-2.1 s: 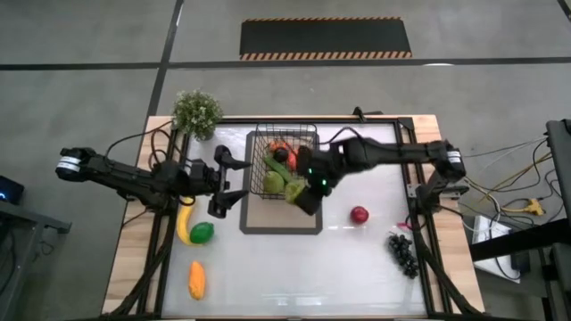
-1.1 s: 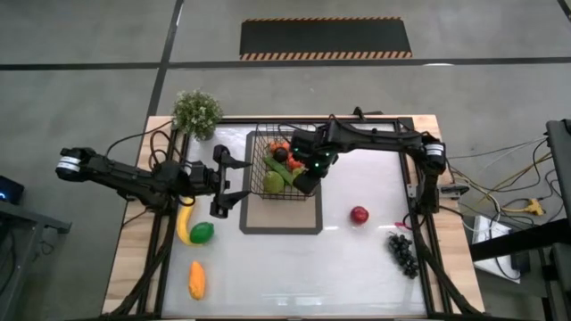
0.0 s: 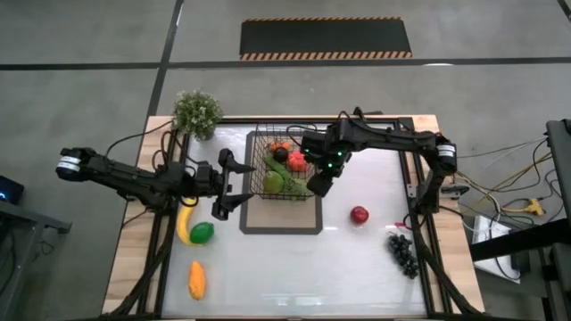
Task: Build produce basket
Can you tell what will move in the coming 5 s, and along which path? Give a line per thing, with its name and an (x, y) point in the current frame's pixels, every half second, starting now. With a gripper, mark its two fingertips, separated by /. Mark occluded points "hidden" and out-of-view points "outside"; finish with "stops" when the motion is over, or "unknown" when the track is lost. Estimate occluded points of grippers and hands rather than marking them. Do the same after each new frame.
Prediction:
red apple: (359, 215) (359, 215) (359, 215) hidden hidden hidden hidden (312, 215) stops
robot's left gripper: (255, 170)/(253, 194) (262, 187)/(257, 211) (260, 187)/(255, 211) (260, 188)/(255, 212) (260, 187)/(255, 212) (260, 187)/(255, 211) (260, 185)/(256, 209) (263, 186)/(259, 210) (284, 198)/(283, 224) (304, 207)/(307, 228) (308, 210)/(310, 231)
robot's right gripper: (320, 188)/(324, 181) (327, 187)/(331, 178) (343, 210)/(349, 199) (357, 224)/(364, 207) (357, 225)/(364, 209) (355, 222)/(361, 208) (353, 221)/(358, 210) (319, 220)/(321, 206) (321, 224)/(316, 209) stops

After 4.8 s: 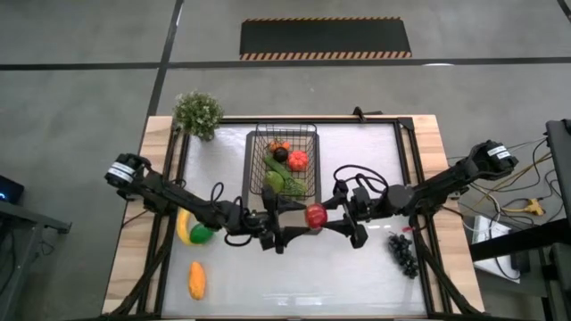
red apple: (316, 216) (316, 215) (316, 215) (313, 212) (310, 208) (285, 177) (281, 159) stops
robot's left gripper: (306, 207)/(309, 227) (311, 210)/(312, 231) (313, 208)/(314, 229) (313, 209)/(314, 227) (307, 198)/(311, 217) (284, 168)/(290, 185) (283, 152)/(288, 166) stops
robot's right gripper: (321, 223)/(316, 208) (320, 221)/(316, 207) (320, 220)/(316, 206) (320, 220)/(315, 206) (324, 220)/(318, 199) (335, 209)/(334, 189) stops

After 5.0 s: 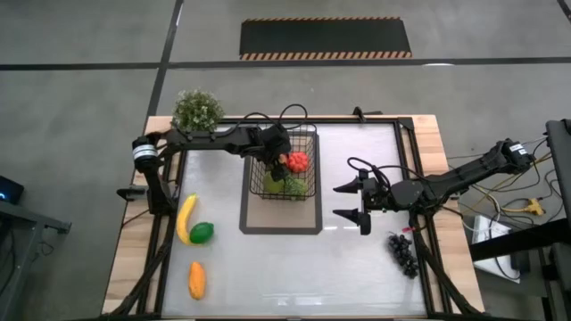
dark grape bunch: (403, 255) (403, 255) (403, 255) (403, 255) (403, 255) (403, 255) (403, 255) (403, 255) (391, 246) (362, 221) (333, 197)
robot's left gripper: (279, 153)/(285, 167) (279, 149)/(284, 166) (283, 160)/(286, 180) (283, 175)/(282, 198) (282, 174)/(281, 198) (282, 174)/(281, 198) (282, 174)/(281, 198) (282, 174)/(281, 198) (282, 174)/(281, 198) (278, 165)/(278, 191) (270, 159)/(269, 185)
robot's right gripper: (333, 211)/(333, 191) (333, 210)/(333, 192) (334, 214)/(335, 198) (353, 236)/(363, 224) (386, 253)/(399, 238) (401, 262)/(412, 246) (398, 263)/(406, 251) (401, 257)/(402, 256) (392, 260)/(392, 260) (360, 237)/(361, 236) (334, 206)/(334, 205)

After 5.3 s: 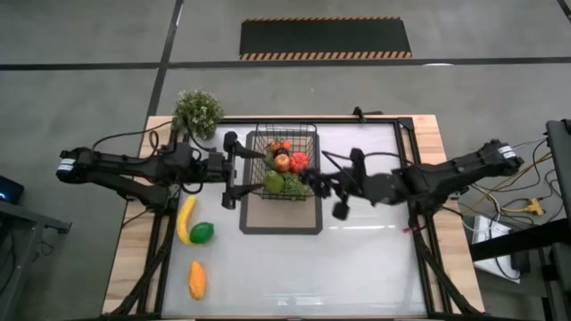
dark grape bunch: (316, 182) (299, 150) (300, 140) (300, 143) (302, 148) stops
robot's left gripper: (266, 157)/(266, 183) (260, 153)/(260, 180) (260, 153)/(260, 180) (261, 153)/(260, 180) (264, 161)/(262, 185) (254, 181)/(259, 199) (230, 203)/(243, 215) (203, 221)/(210, 240) (198, 221)/(205, 239) stops
robot's right gripper: (320, 179)/(320, 178) (301, 146)/(301, 145) (299, 134)/(300, 133) (299, 134)/(301, 131) (301, 137)/(306, 131) (309, 150)/(312, 143) (308, 167)/(311, 159) stops

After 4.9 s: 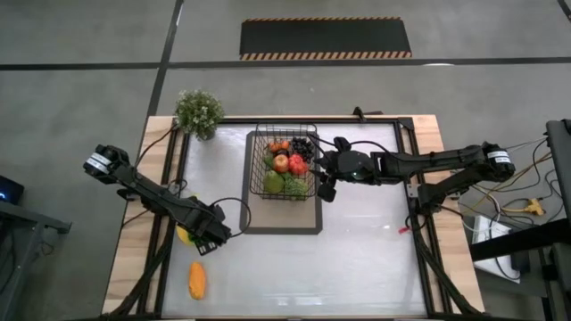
green lime: (202, 233) (217, 219) (244, 209) (274, 218) (288, 217) (291, 212) (290, 201) (288, 184) (285, 168) (284, 159) (284, 152)
robot's left gripper: (197, 224)/(202, 237) (213, 215)/(218, 228) (240, 203)/(244, 218) (271, 211)/(273, 229) (280, 210)/(283, 227) (282, 202)/(287, 218) (282, 201)/(287, 218) (279, 195)/(286, 218) (259, 181)/(265, 204) (238, 167)/(248, 190) (236, 167)/(246, 189)
robot's right gripper: (309, 170)/(312, 162) (309, 172)/(311, 164) (302, 196)/(303, 188) (302, 216)/(299, 198) (300, 225)/(295, 203) (297, 222)/(294, 200) (296, 218)/(294, 202) (294, 213)/(293, 197) (287, 181)/(290, 166) (276, 149)/(281, 135) (273, 139)/(277, 126)

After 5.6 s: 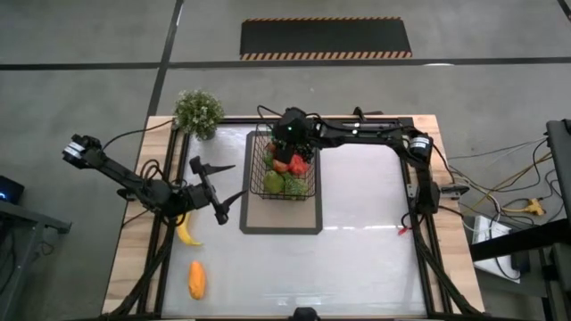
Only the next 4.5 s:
robot's left gripper: (236, 167)/(246, 189) (236, 167)/(246, 189) (237, 167)/(248, 186) (233, 179)/(244, 191) (206, 206)/(222, 213) (185, 222)/(203, 228) (178, 222)/(195, 230) (177, 221)/(182, 223) (179, 219)/(180, 219) (192, 220)/(193, 221)
robot's right gripper: (273, 141)/(279, 126) (276, 143)/(281, 126) (295, 176)/(297, 158) (306, 187)/(307, 169) stops

